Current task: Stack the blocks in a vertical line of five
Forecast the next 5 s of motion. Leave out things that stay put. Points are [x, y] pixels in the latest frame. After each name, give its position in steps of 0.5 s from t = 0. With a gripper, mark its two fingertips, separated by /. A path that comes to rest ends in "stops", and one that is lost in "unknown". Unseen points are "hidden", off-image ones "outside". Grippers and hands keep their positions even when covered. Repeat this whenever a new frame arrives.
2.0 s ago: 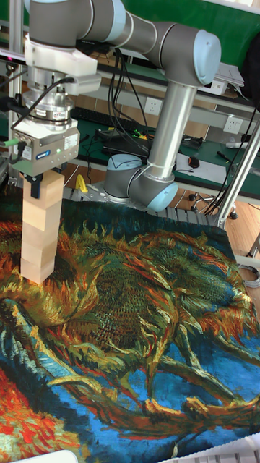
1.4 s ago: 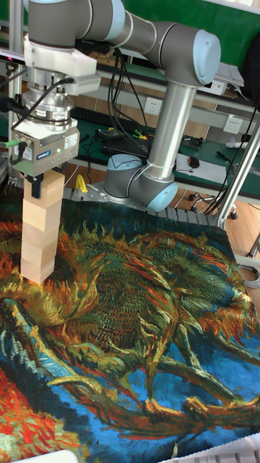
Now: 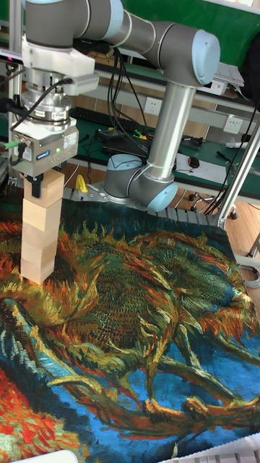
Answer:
two-finger gripper: [36, 197]/[54, 183] [35, 197]/[53, 183] [35, 198]/[53, 183] [35, 198]/[53, 184] [35, 199]/[54, 184] [36, 199]/[54, 184] [35, 198]/[54, 184] [35, 198]/[54, 183] [33, 196]/[53, 181] [32, 194]/[52, 180] [32, 194]/[51, 180]

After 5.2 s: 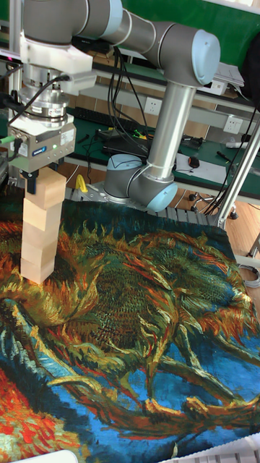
two-finger gripper: [31, 194]/[51, 179] [32, 194]/[54, 178] [32, 194]/[56, 177] [33, 194]/[58, 176] [37, 195]/[61, 176] [40, 195]/[63, 177] [40, 195]/[64, 176] [41, 195]/[64, 175] [38, 191]/[65, 170] [35, 186]/[66, 164] [40, 184]/[73, 163]

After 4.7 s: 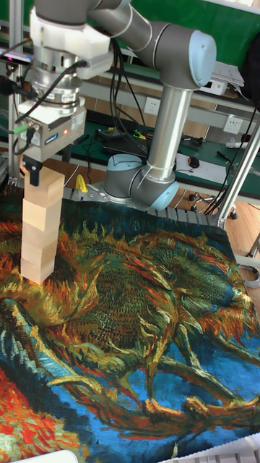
two-finger gripper: [35, 186]/[66, 162] [44, 182]/[77, 163] [54, 179]/[88, 164] [62, 179]/[98, 167] [66, 188]/[102, 173] [63, 189]/[98, 176] [59, 190]/[95, 179] [56, 192]/[91, 181] [53, 192]/[88, 181] [52, 191]/[86, 181] [50, 191]/[85, 180]

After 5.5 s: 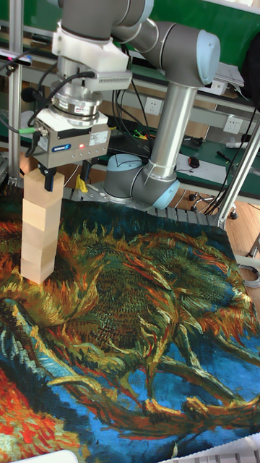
two-finger gripper: [49, 191]/[84, 180] [50, 190]/[84, 180] [51, 190]/[85, 179] [56, 189]/[91, 178] [80, 185]/[116, 175] [115, 192]/[151, 182] [124, 195]/[161, 189] [116, 195]/[156, 195] [108, 196]/[151, 201] [110, 197]/[153, 201] [112, 198]/[156, 202]

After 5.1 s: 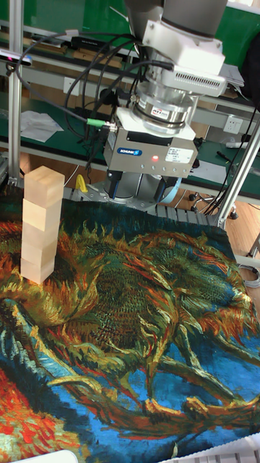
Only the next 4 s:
two-finger gripper: [112, 198]/[156, 202] [113, 200]/[157, 202] [115, 200]/[158, 203] [116, 200]/[159, 205] [118, 201]/[160, 206] [128, 202]/[155, 207] [136, 203]/[152, 206] [143, 204]/[148, 205] [142, 205]/[148, 206]

